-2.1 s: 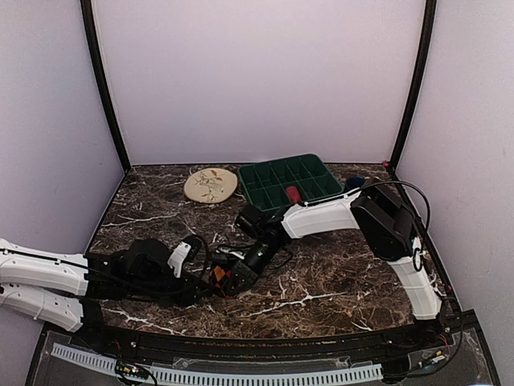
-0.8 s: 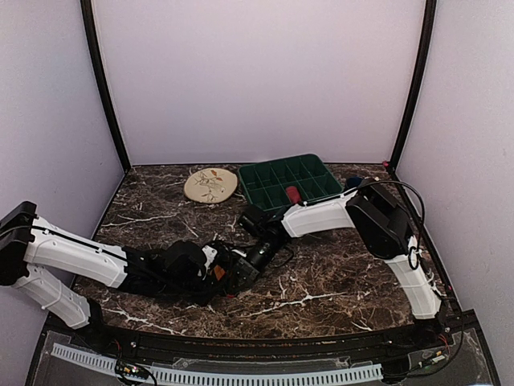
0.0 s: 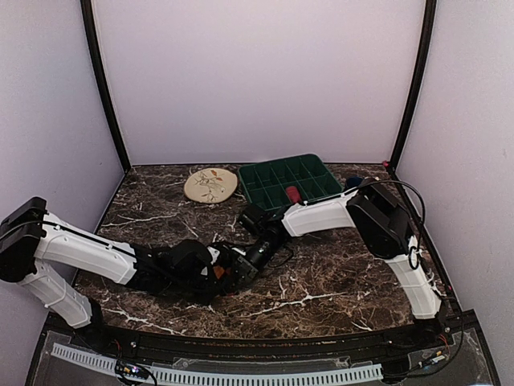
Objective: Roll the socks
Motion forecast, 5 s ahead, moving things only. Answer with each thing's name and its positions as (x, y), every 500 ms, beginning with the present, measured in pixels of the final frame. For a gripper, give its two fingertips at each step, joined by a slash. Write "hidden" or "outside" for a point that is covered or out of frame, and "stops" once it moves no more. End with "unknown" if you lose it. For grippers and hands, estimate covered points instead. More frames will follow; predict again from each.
robot's right gripper: (229, 290)/(231, 289) (231, 281)/(235, 280) (239, 275)/(244, 273) (244, 280)/(248, 271) (243, 292)/(245, 279) (233, 294)/(233, 281) (232, 293)/(231, 280) (231, 288)/(230, 276) (235, 285)/(234, 273) (239, 285)/(238, 273) (239, 293)/(249, 258)

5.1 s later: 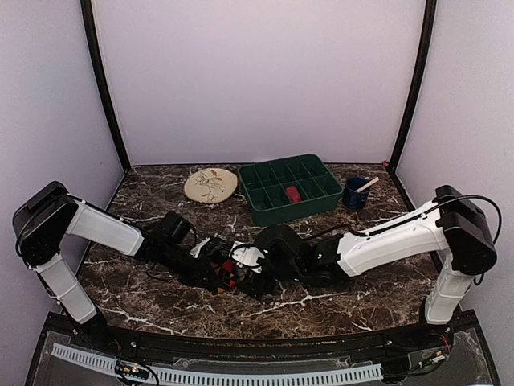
black red orange argyle socks: (222, 273) (222, 273) (222, 273) (222, 273) (222, 273) (223, 274) (225, 277) (229, 287) (232, 289) stops
robot's left gripper: (220, 285)/(220, 285) (219, 285)/(220, 285) (219, 285)/(220, 285) (219, 285)/(220, 285) (219, 285)/(220, 285) (218, 283)/(219, 283) (209, 277)/(215, 276) (208, 286)/(214, 287) (210, 290)/(216, 293) (215, 295)/(222, 301) (223, 299)/(229, 306)
robot's right gripper: (235, 283)/(250, 250) (233, 273)/(238, 258) (238, 299)/(239, 280) (236, 295)/(235, 279) (232, 289)/(231, 282) (231, 284)/(231, 283) (238, 289)/(238, 288) (238, 305)/(238, 304) (240, 302)/(240, 302) stops

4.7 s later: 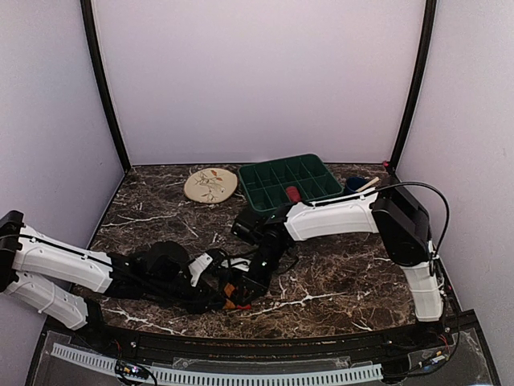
robot's left gripper: (219, 296)/(225, 303) (223, 298)/(230, 305) (225, 296)/(232, 303) (234, 302)/(235, 303) (238, 304)/(239, 305) (232, 306)/(233, 307) (226, 304)/(226, 304) (227, 305)/(227, 305) (223, 301)/(223, 301) stops
robot's right gripper: (241, 304)/(241, 303) (242, 302)/(242, 302) (245, 302)/(245, 301) (248, 303)/(248, 303) (250, 303)/(251, 302) (247, 291)/(250, 288) (250, 284)/(253, 280) (253, 289)/(256, 280) (245, 310)/(244, 297) (242, 306)/(240, 293) (241, 307)/(239, 295)

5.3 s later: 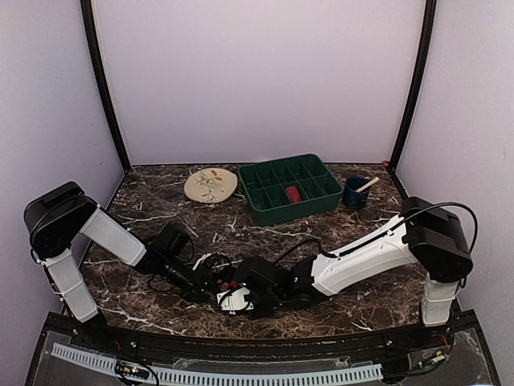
black red orange argyle socks: (230, 288) (228, 287) (227, 291) (227, 296) (230, 298) (233, 298) (235, 298) (237, 298) (239, 298) stops
robot's left gripper: (221, 300)/(222, 299) (220, 299)/(222, 297) (210, 279)/(218, 276) (199, 281)/(206, 280) (205, 292)/(212, 295) (215, 294)/(224, 303) (221, 297)/(231, 308) (230, 302)/(231, 303) (234, 304)/(235, 305) stops
robot's right gripper: (239, 304)/(237, 293) (236, 296)/(236, 293) (237, 296)/(237, 294) (235, 309)/(235, 308) (238, 305)/(239, 305) (238, 307)/(239, 306) (239, 307)/(240, 306) (242, 307)/(243, 306) (244, 308)/(247, 306) (249, 302)/(253, 300) (261, 289)/(264, 287)

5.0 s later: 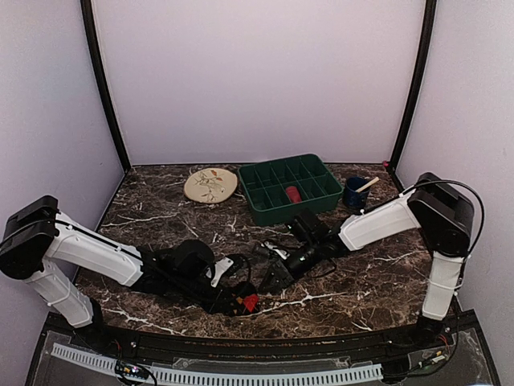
robot's left gripper: (236, 306)/(237, 307) (234, 305)/(235, 306) (236, 309)/(237, 309) (236, 309)/(237, 310) (237, 310)/(237, 310) (237, 310)/(237, 310) (227, 303)/(233, 304) (211, 299)/(220, 301) (210, 293)/(218, 297) (220, 297)/(230, 307) (225, 294)/(234, 308)
robot's right gripper: (260, 290)/(264, 289) (257, 295)/(261, 287) (256, 310)/(258, 297) (250, 322)/(250, 308) (252, 322)/(251, 308) (251, 312)/(250, 309) (248, 308)/(249, 305) stops

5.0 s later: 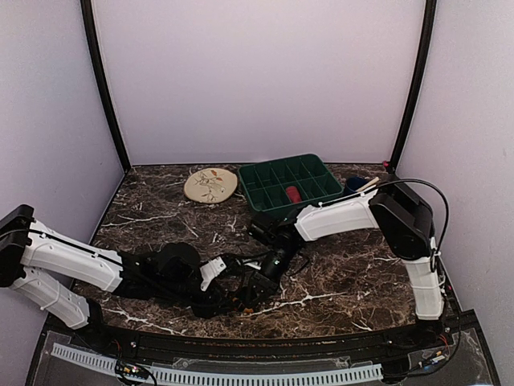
robot's left gripper: (226, 294)/(234, 308) (236, 299)/(242, 311) (240, 305)/(242, 309) (245, 306)/(247, 309) (245, 305)/(247, 307) (245, 306)/(247, 308) (243, 306)/(245, 307) (243, 305)/(244, 306) (241, 305)/(242, 305) stops
robot's right gripper: (248, 306)/(248, 305) (249, 306)/(249, 306) (251, 305)/(251, 305) (255, 302)/(257, 301) (260, 297)/(263, 295) (270, 283)/(274, 279) (265, 295)/(269, 286) (258, 310)/(261, 295) (253, 315)/(253, 299) (250, 314)/(249, 299) (247, 307)/(247, 301)

